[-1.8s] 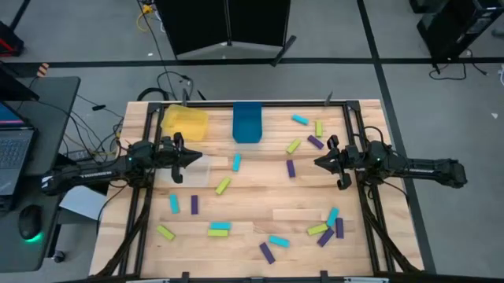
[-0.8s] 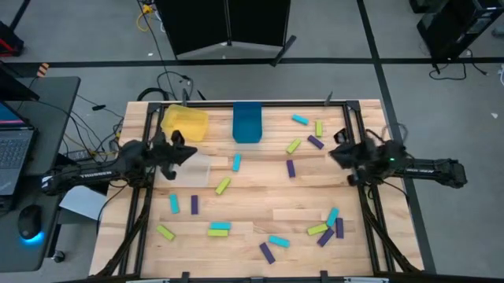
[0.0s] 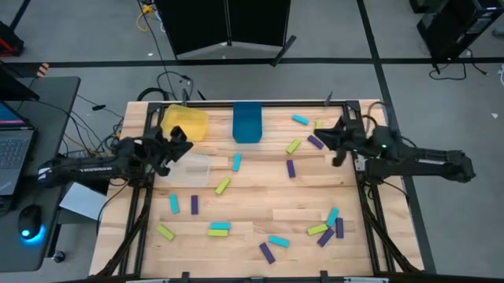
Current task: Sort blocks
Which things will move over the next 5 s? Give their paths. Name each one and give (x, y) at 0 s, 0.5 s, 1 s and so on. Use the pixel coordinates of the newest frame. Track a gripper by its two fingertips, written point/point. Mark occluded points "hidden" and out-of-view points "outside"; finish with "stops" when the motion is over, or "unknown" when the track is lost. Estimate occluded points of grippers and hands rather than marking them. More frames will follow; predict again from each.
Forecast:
robot's left gripper: (194, 144)/(193, 145) (212, 146)/(212, 146) (213, 144)/(212, 145) (212, 146)/(212, 147) (212, 146)/(212, 147) (212, 146)/(212, 147) (212, 145)/(212, 147) (212, 145)/(212, 146) stops
robot's right gripper: (312, 132)/(313, 130) (294, 152)/(294, 151) (289, 162)/(290, 161) (283, 168)/(286, 166) (287, 169)/(294, 166) (282, 166)/(288, 162) (285, 169)/(295, 163) (285, 169)/(297, 164) (290, 169)/(294, 166) (285, 166)/(289, 163) (258, 141)/(261, 137)

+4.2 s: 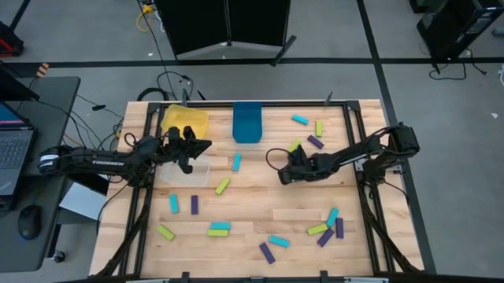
purple block: hidden hidden (261, 115) (257, 114) (252, 119) (251, 126) stops
robot's left gripper: (212, 142)/(212, 143) (212, 142)/(212, 143) (211, 141)/(211, 142) (210, 139)/(210, 140) (210, 137)/(210, 138) (214, 143)/(214, 145) (223, 154)/(224, 160) (243, 170)/(246, 176) (237, 177)/(242, 184) (228, 175)/(235, 185) (225, 177)/(232, 187)
robot's right gripper: (289, 168)/(294, 166) (271, 159)/(275, 156) (257, 126)/(260, 123) (258, 106)/(261, 103) (239, 115)/(243, 111) (244, 113)/(249, 105) (271, 115)/(277, 107) (271, 120)/(277, 111) (270, 124)/(274, 114) stops

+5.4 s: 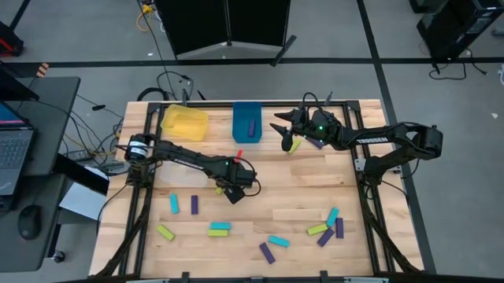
green block: (223, 186) (223, 186) (222, 186) hidden hidden (187, 116) (186, 120) stops
robot's left gripper: (223, 178)/(230, 188) (223, 181)/(230, 190) (227, 183)/(229, 187) (242, 172)/(244, 176) (218, 128)/(221, 131) (201, 108)/(205, 111) (187, 111)/(196, 117) (179, 100)/(192, 107) (176, 109)/(188, 116) (180, 109)/(191, 117) (182, 111)/(192, 120)
robot's right gripper: (270, 124)/(274, 115) (270, 123)/(274, 114) (270, 122)/(275, 114) (270, 122)/(275, 114) (270, 123)/(274, 114) (268, 128)/(272, 119) (267, 130)/(271, 121) (251, 137)/(255, 128) (232, 147)/(240, 139) (224, 159)/(234, 153) (210, 153)/(221, 148)

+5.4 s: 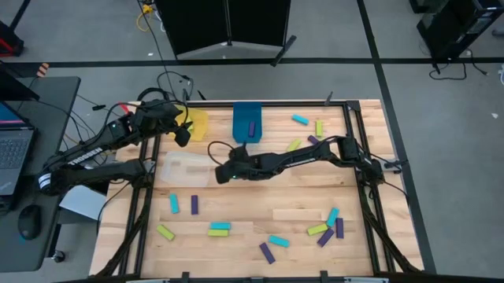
turquoise block: hidden hidden hidden hidden hidden hidden hidden (205, 153) (198, 154) (189, 162) (178, 171)
robot's right gripper: (221, 169)/(236, 165) (228, 163)/(242, 161) (228, 165)/(242, 163) (231, 164)/(243, 162) (236, 164)/(243, 162) (237, 163)/(242, 162) (234, 162)/(239, 160) (204, 157)/(208, 153) (199, 158)/(202, 154) (188, 164)/(191, 160) (179, 169)/(183, 163)

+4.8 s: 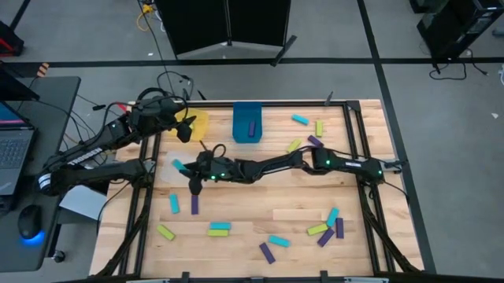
turquoise block: (180, 166) (176, 178) (176, 178) (176, 178) (176, 178) (176, 178) (176, 178) (176, 178) (176, 178) (176, 178) hidden
robot's left gripper: (187, 106)/(196, 116) (186, 108)/(196, 118) (186, 108)/(195, 117) (203, 127)/(208, 139) (218, 159)/(219, 172) (205, 205)/(206, 216) (175, 224)/(176, 236) (169, 227)/(166, 239) (170, 226)/(166, 240) (170, 230)/(168, 239) (175, 233)/(174, 239)
robot's right gripper: (179, 170)/(182, 165) (178, 171)/(183, 161) (193, 158)/(199, 146) (250, 150)/(256, 140) (264, 155)/(270, 144) (265, 155)/(271, 145) (264, 156)/(269, 145) (264, 157)/(269, 146) stops

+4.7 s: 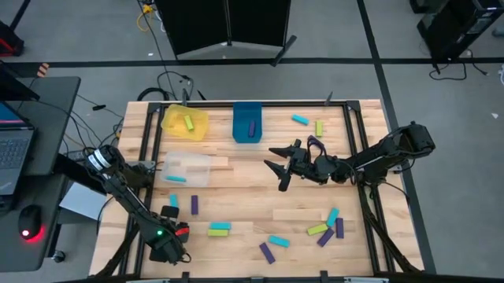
green block: hidden hidden (198, 185) (190, 141) (185, 116) (190, 121) (192, 125) (192, 125) hidden hidden hidden
robot's left gripper: (170, 232)/(169, 237) (184, 236)/(183, 242) (202, 173)/(205, 178) (182, 114)/(187, 116) (189, 101)/(193, 103) (188, 109)/(196, 113) (198, 105)/(207, 111) (214, 113)/(220, 121) (223, 131)/(228, 141) stops
robot's right gripper: (264, 161)/(269, 149) (264, 161)/(269, 149) (264, 160)/(269, 148) (264, 156)/(269, 144) (263, 152)/(269, 141) (263, 155)/(268, 144) (265, 153)/(270, 142) (276, 146)/(282, 136) (293, 143)/(300, 135) (303, 140)/(311, 133) (308, 142)/(315, 136)

